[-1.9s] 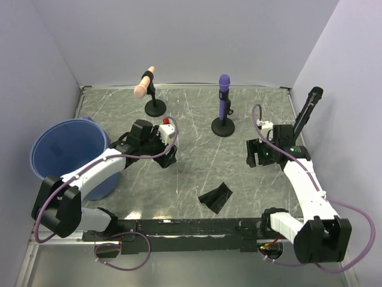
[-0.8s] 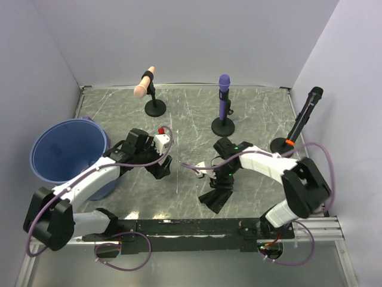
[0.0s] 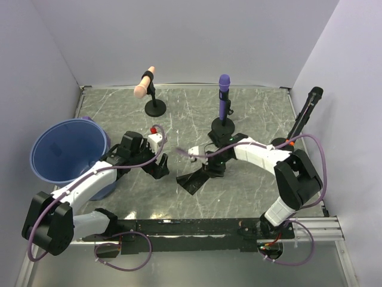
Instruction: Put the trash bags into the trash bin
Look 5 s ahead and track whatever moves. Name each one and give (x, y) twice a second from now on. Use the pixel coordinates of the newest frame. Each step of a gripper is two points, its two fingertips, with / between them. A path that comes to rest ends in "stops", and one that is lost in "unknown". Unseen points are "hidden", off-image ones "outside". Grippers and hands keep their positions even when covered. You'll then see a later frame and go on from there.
black trash bag: (195, 181) (194, 181) (193, 182) (188, 175) (188, 170) (197, 174) (210, 180) (222, 184) (229, 175) (232, 168) (236, 179)
black trash bag roll: (186, 177) (186, 177) (184, 177) (181, 171) (182, 165) (187, 162) (196, 168) (207, 177) (211, 177) stops
robot's left gripper: (157, 161)/(169, 172) (151, 157)/(165, 164) (151, 160)/(165, 165) (160, 165)/(171, 170) (168, 159)/(176, 167) (176, 154)/(184, 158) (187, 159)/(194, 163) (195, 161)/(200, 167) (200, 166)/(206, 173) (203, 167)/(208, 173) (208, 170)/(214, 178)
robot's right gripper: (211, 178)/(210, 168) (202, 175)/(203, 168) (203, 181)/(204, 180) (200, 163)/(200, 162) (199, 164)/(199, 164) (225, 181)/(225, 181) (239, 178)/(239, 178) (257, 180)/(257, 180) (254, 145)/(254, 145) (257, 143)/(257, 143) (268, 165)/(268, 165)

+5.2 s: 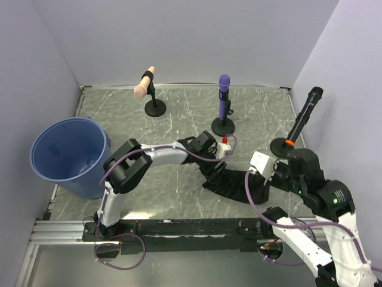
black trash bag: (238, 187) (237, 190) (223, 184) (210, 172) (206, 160) (197, 155) (192, 164) (191, 174) (192, 171) (196, 171) (200, 174)
black trash bag roll: (214, 179) (216, 180) (197, 169) (183, 153) (175, 142) (166, 143) (165, 155) (170, 167) (171, 166) (173, 164) (175, 164)
robot's left gripper: (214, 176)/(219, 184) (219, 181)/(219, 181) (190, 166)/(190, 166) (187, 151)/(187, 151) (178, 141)/(178, 141) (167, 137)/(168, 137) (164, 159)/(164, 159) (162, 160)/(170, 161) (161, 166)/(169, 166) (166, 164)/(173, 164) (169, 164)/(176, 165)
robot's right gripper: (274, 172)/(274, 172) (274, 177)/(274, 177) (259, 181)/(260, 179) (233, 171)/(240, 155) (205, 157)/(212, 142) (191, 164)/(195, 152) (202, 170)/(202, 170) (205, 171)/(205, 171) (208, 162)/(208, 162) (211, 160)/(211, 160) (219, 168)/(219, 168)

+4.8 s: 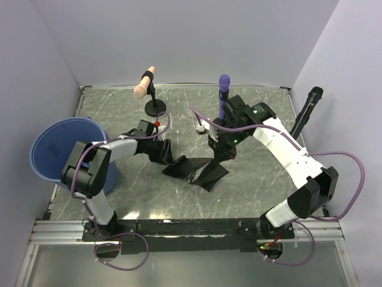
black trash bag: (199, 172) (203, 180) (207, 181) (211, 176) (216, 172) (217, 166) (214, 172) (221, 180) (222, 184) (221, 186) (219, 180)
black trash bag roll: (174, 164) (177, 166) (181, 168) (186, 171) (191, 174) (189, 172) (189, 171) (189, 171) (193, 172) (195, 169) (185, 145)
robot's left gripper: (167, 163)/(174, 164) (176, 166)/(182, 169) (176, 166)/(183, 168) (176, 166)/(184, 169) (178, 167)/(186, 170) (183, 170)/(190, 174) (185, 172)/(191, 176) (186, 173)/(191, 176) (189, 173)/(193, 175) (194, 174)/(194, 174) (183, 143)/(183, 143)
robot's right gripper: (215, 163)/(215, 163) (229, 180)/(229, 180) (235, 184)/(235, 184) (238, 175)/(238, 175) (234, 157)/(234, 157) (232, 150)/(232, 150) (241, 159)/(241, 159) (252, 172)/(252, 172) (251, 175)/(251, 175) (253, 183)/(254, 175) (227, 156)/(236, 139)

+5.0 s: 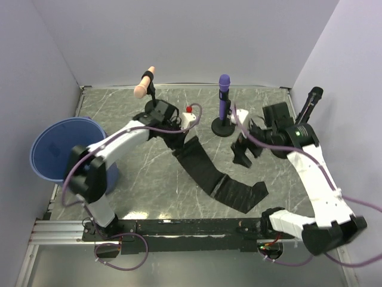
black trash bag: (220, 181) (214, 169) (213, 171) (212, 170) (211, 169) (211, 169) (211, 169) (210, 167) (210, 160) (211, 153) (211, 150)
black trash bag roll: (186, 146) (180, 133) (181, 136) (181, 136) (181, 137) (181, 138) (181, 138) (181, 135) (180, 127) (178, 120) (177, 118)
robot's left gripper: (183, 148)/(183, 148) (177, 135)/(177, 135) (175, 137)/(175, 137) (175, 137)/(175, 137) (175, 135)/(176, 138) (171, 135)/(173, 142) (175, 137)/(176, 144) (179, 140)/(179, 140) (177, 127)/(177, 127) (178, 127)/(178, 127) (178, 124)/(178, 124)
robot's right gripper: (232, 161)/(242, 143) (204, 144)/(208, 126) (190, 142)/(193, 123) (185, 135)/(186, 130) (186, 134)/(186, 134) (187, 135)/(187, 134) (187, 135)/(187, 135) (188, 136)/(188, 135) (199, 132)/(204, 117) (183, 130)/(185, 117) (180, 127)/(180, 120)

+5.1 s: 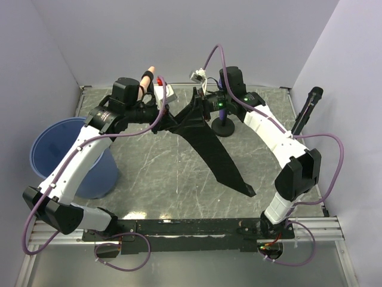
black trash bag: (211, 149) (210, 148) (207, 143) (207, 137) (218, 136) (224, 139) (229, 142) (233, 145) (232, 136) (224, 119) (221, 114)
black trash bag roll: (177, 117) (178, 114) (180, 111) (183, 103) (182, 106) (163, 117) (140, 129) (121, 131) hidden hidden (119, 131)
robot's left gripper: (178, 123)/(178, 123) (178, 121)/(178, 122) (178, 119)/(178, 119) (183, 109)/(183, 109) (184, 113)/(184, 113) (172, 115)/(172, 115) (135, 134)/(136, 134) (113, 126)/(126, 127) (127, 135)/(144, 138) (181, 127)/(189, 146) (211, 128)/(215, 147)
robot's right gripper: (180, 126)/(179, 120) (178, 126)/(178, 121) (179, 124)/(179, 124) (180, 114)/(180, 114) (192, 118)/(192, 118) (200, 118)/(200, 118) (216, 109)/(216, 109) (221, 108)/(221, 108) (213, 106)/(213, 106) (204, 95)/(204, 95) (205, 86)/(205, 86)

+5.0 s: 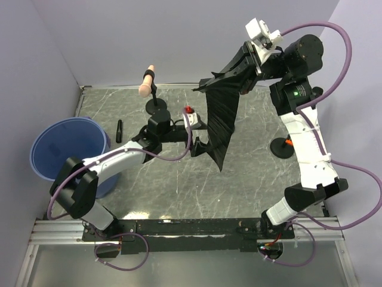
black trash bag: (222, 114) (215, 117) (200, 123) (192, 140) (191, 147) (191, 148) (193, 148) (192, 144) (198, 142) (200, 139) (201, 138)
robot's left gripper: (210, 129)/(214, 148) (221, 137)/(221, 137) (187, 131)/(187, 131) (183, 139)/(183, 139) (187, 139)/(187, 139) (186, 137)/(186, 137) (185, 139)/(185, 139) (184, 139)/(185, 134) (158, 136)/(167, 147) (180, 129)/(187, 142) (189, 131)/(192, 137)
robot's right gripper: (205, 86)/(205, 86) (211, 79)/(211, 79) (223, 82)/(234, 75) (215, 139)/(224, 117) (211, 165)/(207, 144) (201, 162)/(195, 146) (193, 156)/(189, 145) (193, 147)/(193, 147) (198, 131)/(198, 131) (198, 125)/(198, 125) (200, 122)/(200, 122)

